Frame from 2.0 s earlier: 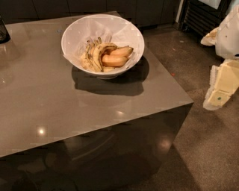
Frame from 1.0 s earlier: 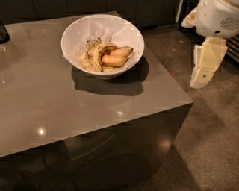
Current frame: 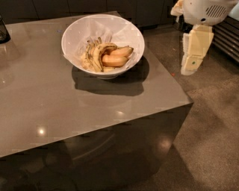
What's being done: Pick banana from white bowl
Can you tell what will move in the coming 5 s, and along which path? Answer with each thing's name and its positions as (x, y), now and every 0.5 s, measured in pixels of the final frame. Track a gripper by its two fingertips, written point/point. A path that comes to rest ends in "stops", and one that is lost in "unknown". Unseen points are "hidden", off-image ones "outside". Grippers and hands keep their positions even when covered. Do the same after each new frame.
robot gripper: (186, 72)/(173, 13) (176, 60)/(159, 4) (168, 53)/(152, 0) (161, 46)/(144, 0) (150, 38)/(133, 0) (144, 35)/(127, 0) (134, 35)/(118, 0) (127, 35)/(110, 0) (120, 35)/(103, 1) (119, 39)/(103, 6) (117, 43)/(103, 14)

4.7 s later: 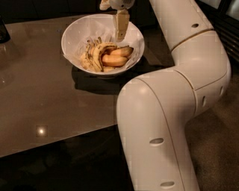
robot gripper: (119, 40)/(102, 8) (116, 44)/(103, 16) (114, 47)/(104, 24) (113, 47)/(104, 28) (112, 47)/(105, 32) (111, 49)/(105, 34) (110, 50)/(104, 35) (110, 51)/(104, 37) (111, 51)/(105, 38) (111, 53)/(106, 41) (110, 52)/(107, 43)

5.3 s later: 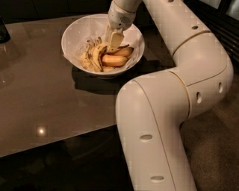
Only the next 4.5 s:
spotted yellow banana: (102, 52) (101, 48) (101, 44) (101, 45) (100, 45) (97, 48) (93, 52) (90, 59) (85, 71) (81, 79)
robot gripper: (110, 52)/(107, 44) (110, 47)/(106, 37) (109, 43)/(105, 32) (110, 44)/(104, 32) (109, 43)/(103, 32) (105, 47)/(100, 34) (102, 50)/(96, 37) (100, 57)/(94, 42) (96, 69)/(89, 53) (93, 77)/(86, 61)

